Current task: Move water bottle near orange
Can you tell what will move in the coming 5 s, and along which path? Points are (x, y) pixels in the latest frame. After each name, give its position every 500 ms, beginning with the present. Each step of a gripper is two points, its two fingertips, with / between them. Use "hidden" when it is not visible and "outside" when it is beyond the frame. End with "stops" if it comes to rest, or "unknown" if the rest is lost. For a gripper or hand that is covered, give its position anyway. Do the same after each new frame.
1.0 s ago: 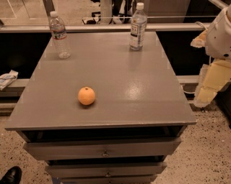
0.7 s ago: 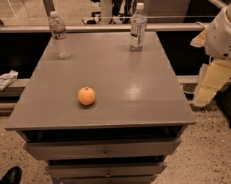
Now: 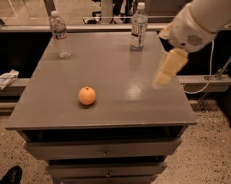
clear water bottle with red-striped label: (60, 36) (60, 36) (60, 36) (60, 36) (60, 36) (60, 36) (60, 36) (60, 36) (60, 36) (61, 34) (66, 30)
robot gripper with yellow fingers: (156, 87)/(156, 78) (122, 74)/(122, 65) (105, 65)/(106, 57) (96, 58)/(99, 50) (88, 51)/(91, 43) (76, 46)/(80, 38) (64, 41)/(68, 34) (54, 41)/(59, 34) (45, 41)/(51, 34) (48, 38)/(53, 31) (57, 29)/(60, 24)

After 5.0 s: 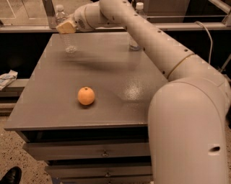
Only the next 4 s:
clear water bottle with red-striped label: (66, 30) (76, 24) (95, 32) (108, 46) (113, 56) (108, 60) (103, 63) stops
robot gripper with yellow fingers: (57, 29)/(60, 24) (67, 22)/(69, 17) (87, 31)/(89, 25) (101, 44)/(103, 38) (105, 55)/(107, 48) (100, 59)/(102, 52) (96, 62)/(98, 55) (93, 64)/(97, 55) (92, 66)/(99, 52)

